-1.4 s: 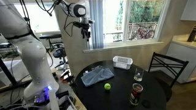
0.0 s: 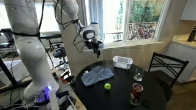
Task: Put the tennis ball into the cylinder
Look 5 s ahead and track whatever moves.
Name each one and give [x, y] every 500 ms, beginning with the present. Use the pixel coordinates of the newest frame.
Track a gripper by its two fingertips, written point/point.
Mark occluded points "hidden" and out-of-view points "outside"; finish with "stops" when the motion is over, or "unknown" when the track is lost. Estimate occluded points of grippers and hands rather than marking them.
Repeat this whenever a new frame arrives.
yellow-green tennis ball: [107, 86] [107, 86] [107, 86] [107, 86] [107, 86] [107, 86] [107, 86] [107, 86] [108, 86] [113, 80] [119, 76]
gripper: [98, 57]/[95, 53] [99, 69]/[97, 64] [101, 74]/[98, 69] [101, 73]/[98, 69] [106, 79]/[105, 75] [108, 84]/[107, 80] [108, 88]/[108, 83] [109, 89]/[109, 86] [109, 89]/[109, 86] [114, 82]/[114, 79] [120, 79]/[120, 75]

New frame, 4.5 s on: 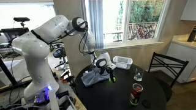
yellow-green tennis ball: [112, 80] [118, 76] [126, 80] [135, 81] [137, 82] [138, 83] [139, 82] [141, 82] [140, 83] [138, 83] [138, 86]
gripper: [114, 83]/[113, 79] [120, 79]/[120, 75] [127, 84]/[128, 79] [136, 86]/[138, 81] [135, 82]/[137, 77] [138, 88]/[140, 82] [142, 89]/[145, 83] [141, 86]/[143, 80] [140, 87]/[143, 81] [139, 86]/[141, 81] [137, 89]/[139, 83]

